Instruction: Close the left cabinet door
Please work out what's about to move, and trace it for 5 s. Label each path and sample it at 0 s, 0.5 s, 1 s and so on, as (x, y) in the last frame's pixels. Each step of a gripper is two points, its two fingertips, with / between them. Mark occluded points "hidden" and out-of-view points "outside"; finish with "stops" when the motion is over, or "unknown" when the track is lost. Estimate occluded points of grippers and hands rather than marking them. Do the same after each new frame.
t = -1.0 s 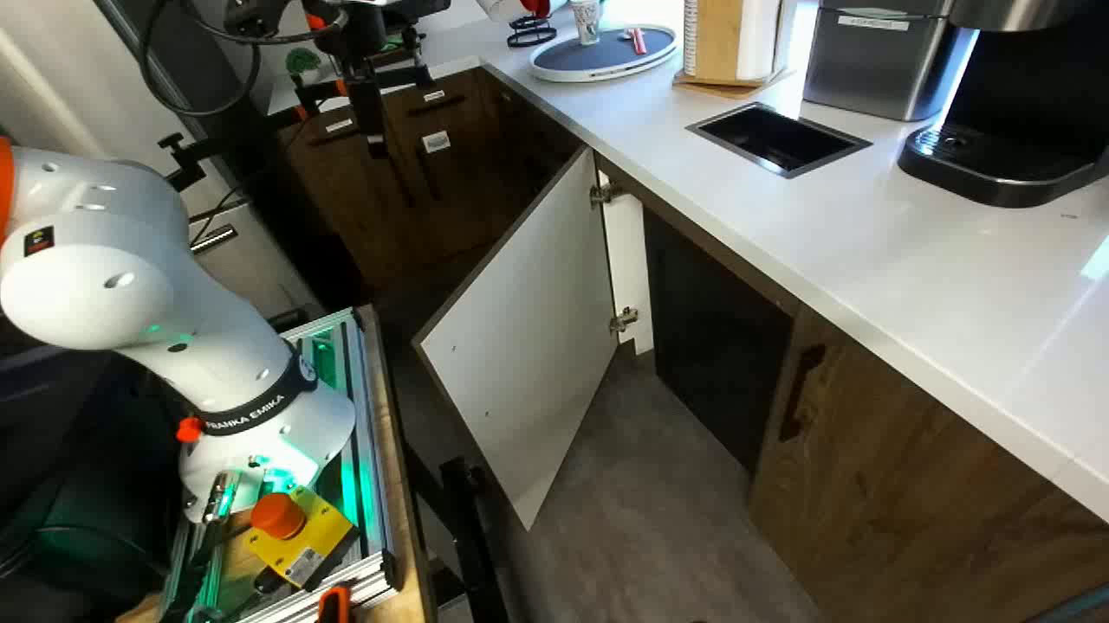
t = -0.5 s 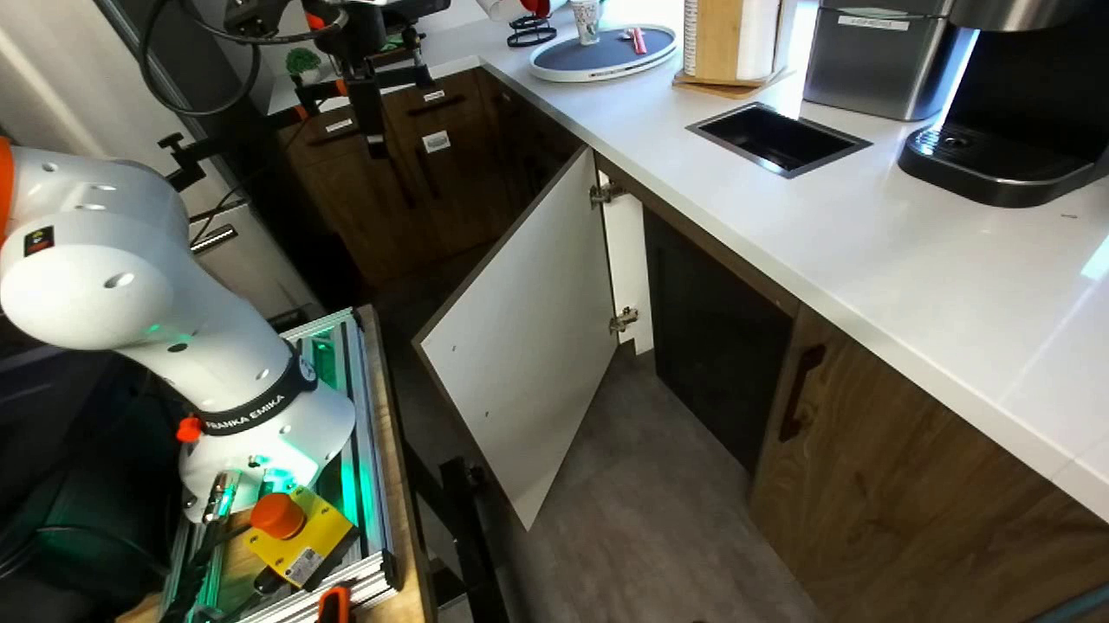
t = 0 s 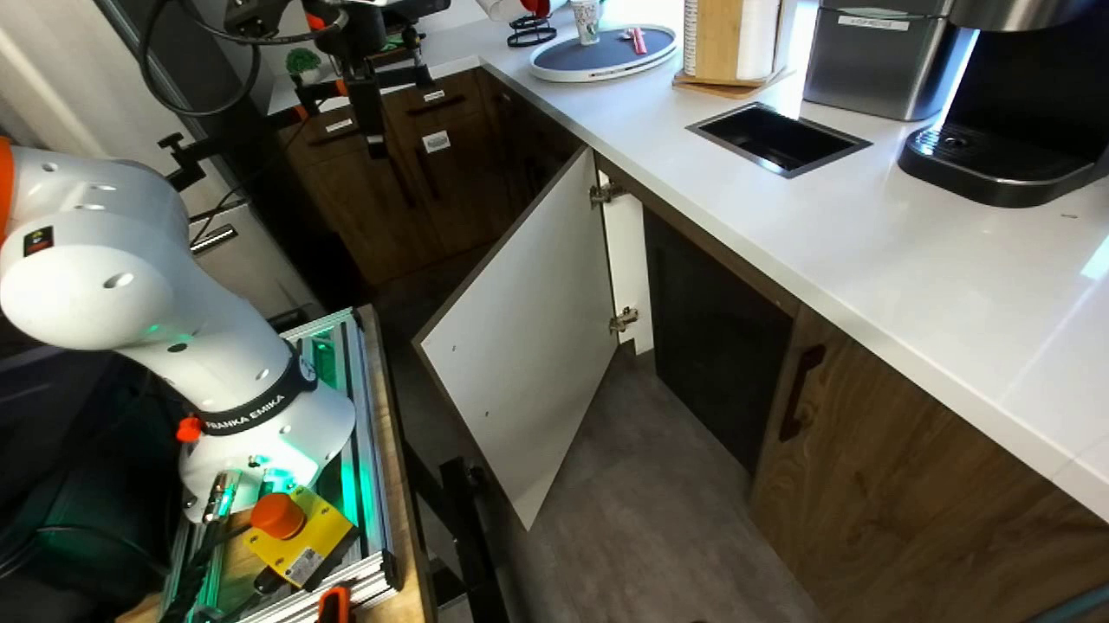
wooden cabinet door: (532, 334) (532, 334) (532, 334) (532, 334) (532, 334) (532, 334) (532, 334) (536, 335) (551, 337) (584, 337) (616, 337)
gripper: (382, 158)/(374, 127) (355, 196)/(361, 167) (394, 195)/(398, 181) (423, 202)/(423, 201) (433, 207)/(433, 207) (451, 232)/(451, 232) (465, 251)/(465, 251) (483, 266)/(483, 265) (511, 266)/(511, 266) (551, 273)/(551, 273) (593, 270)/(593, 269)

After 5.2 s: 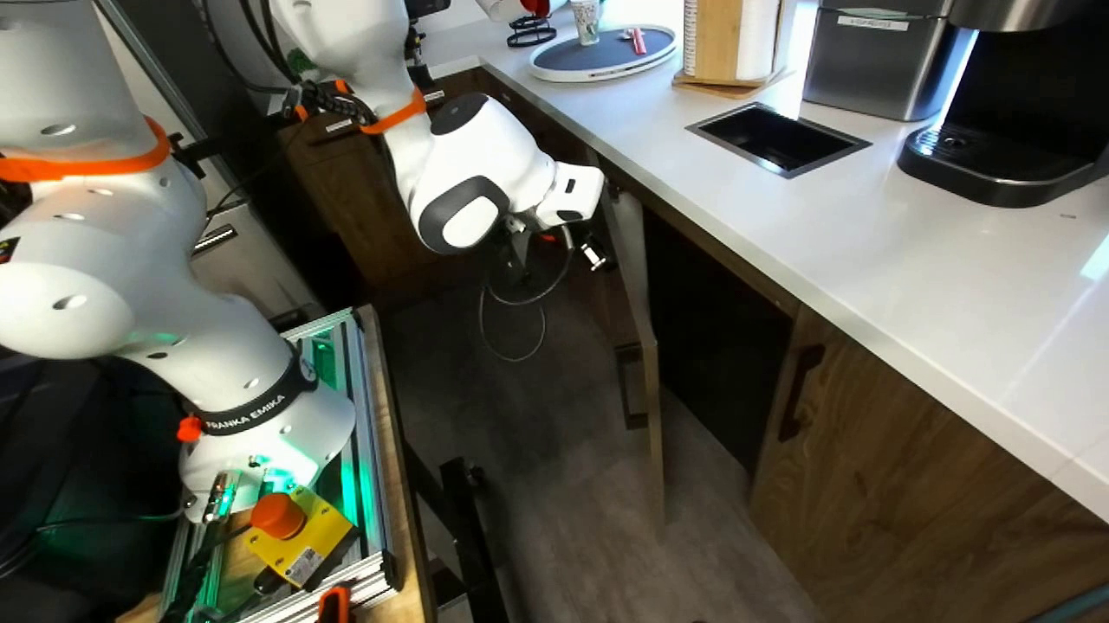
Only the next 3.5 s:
wooden cabinet door: (629, 337) (632, 337) (649, 335) (673, 327) (688, 321) stops
gripper: (610, 267)/(610, 266) (615, 267)/(615, 267) (637, 282)/(636, 282) (675, 274)/(675, 273) (699, 281)/(698, 280) (675, 281)/(674, 280) (679, 244)/(659, 226) (672, 188)/(634, 164)

